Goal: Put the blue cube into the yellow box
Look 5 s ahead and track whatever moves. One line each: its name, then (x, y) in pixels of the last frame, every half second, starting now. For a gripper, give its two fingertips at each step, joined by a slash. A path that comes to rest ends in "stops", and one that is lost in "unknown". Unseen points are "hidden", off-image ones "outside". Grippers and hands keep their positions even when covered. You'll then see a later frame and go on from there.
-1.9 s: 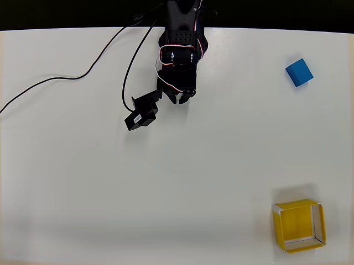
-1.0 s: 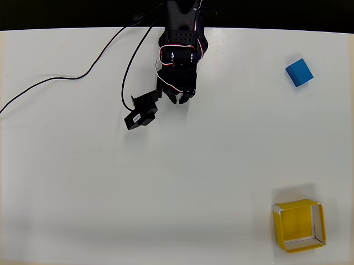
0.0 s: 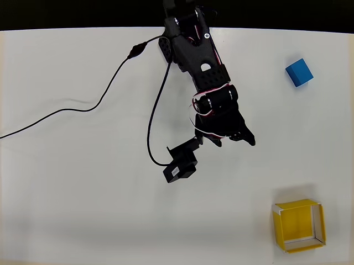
blue cube: (299, 72) (299, 72) (299, 72) hidden hidden (299, 72) (300, 72) (301, 70) hidden (295, 150) (310, 178)
gripper: (221, 146)/(249, 147) (266, 131)/(293, 128) (287, 107)/(311, 100) (297, 94)/(319, 84) (296, 86)/(318, 76) (295, 78)/(315, 68) (295, 77)/(311, 68) (294, 76)/(305, 69) (285, 122)/(297, 116) (288, 154)/(300, 145) (305, 187)/(317, 176)

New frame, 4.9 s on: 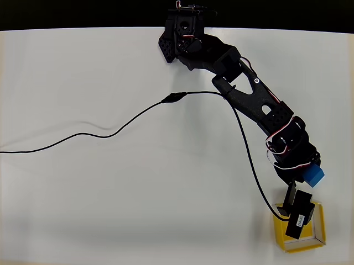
blue cube: (311, 174) (304, 192) (296, 211) (291, 225) (299, 223) (304, 225) (309, 228) stops
gripper: (305, 179)/(316, 169) (295, 213)/(307, 203) (295, 228)/(307, 218) (286, 238)/(299, 229) (297, 232)/(309, 223) (297, 232)/(311, 223) (289, 229)/(300, 222) (268, 219)/(278, 214) (251, 187)/(262, 182) (224, 158)/(236, 153) (183, 138)/(190, 137)

